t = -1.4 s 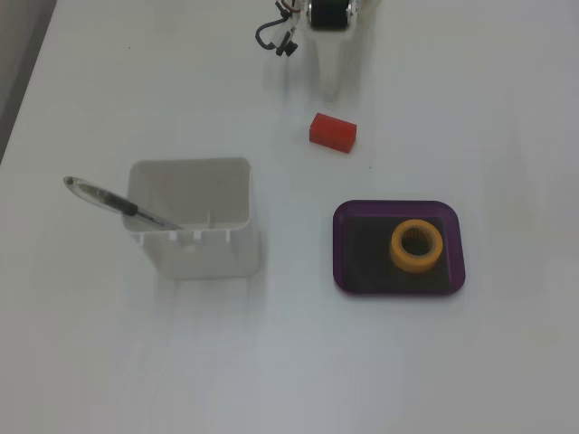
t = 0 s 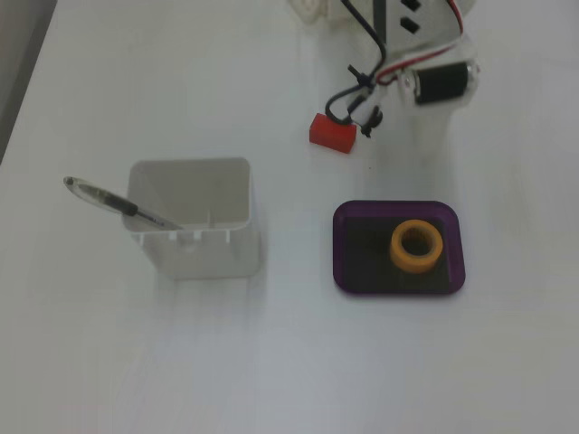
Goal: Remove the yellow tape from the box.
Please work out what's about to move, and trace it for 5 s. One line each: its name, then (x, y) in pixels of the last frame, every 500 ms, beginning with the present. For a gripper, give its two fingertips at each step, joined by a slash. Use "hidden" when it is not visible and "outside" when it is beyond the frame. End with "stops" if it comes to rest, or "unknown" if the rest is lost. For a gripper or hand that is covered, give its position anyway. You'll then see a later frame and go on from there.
yellow tape roll: (416, 246) (418, 247) (421, 247) (428, 200) (427, 135) (408, 139) (389, 144) (378, 146) stops
gripper: (423, 147)/(425, 152) (431, 215)/(437, 229) (424, 223)/(429, 238) (435, 212)/(435, 212) (409, 128)/(409, 128) (384, 130)/(384, 131) (381, 134)/(381, 134) (379, 123)/(384, 140) (380, 81)/(385, 86) (367, 92)/(371, 101) (350, 91)/(350, 91)

